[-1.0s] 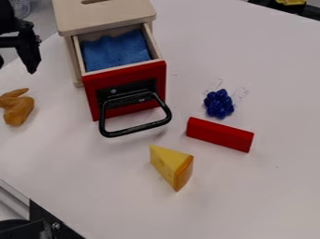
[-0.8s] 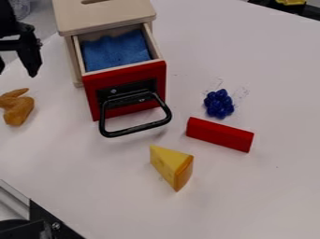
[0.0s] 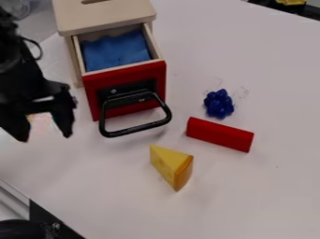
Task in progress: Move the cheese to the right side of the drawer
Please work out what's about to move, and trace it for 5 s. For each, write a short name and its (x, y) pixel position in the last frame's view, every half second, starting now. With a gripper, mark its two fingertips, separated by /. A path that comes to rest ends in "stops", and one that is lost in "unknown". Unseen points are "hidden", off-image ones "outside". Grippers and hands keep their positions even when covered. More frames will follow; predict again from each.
yellow cheese wedge: (173, 166) (173, 166) (173, 166) (175, 166) (175, 168) (168, 169) (142, 162) (94, 139) (46, 115) (27, 120) (24, 139)
black robot gripper: (25, 142)/(67, 137) (89, 170)/(139, 166) (145, 170)/(193, 170) (153, 166)/(198, 169) (153, 165)/(195, 169) (157, 163)/(182, 165) (133, 154)/(156, 157) (87, 130)/(108, 133) (40, 106)/(61, 109) (21, 112)/(41, 115) (19, 129)/(38, 132)

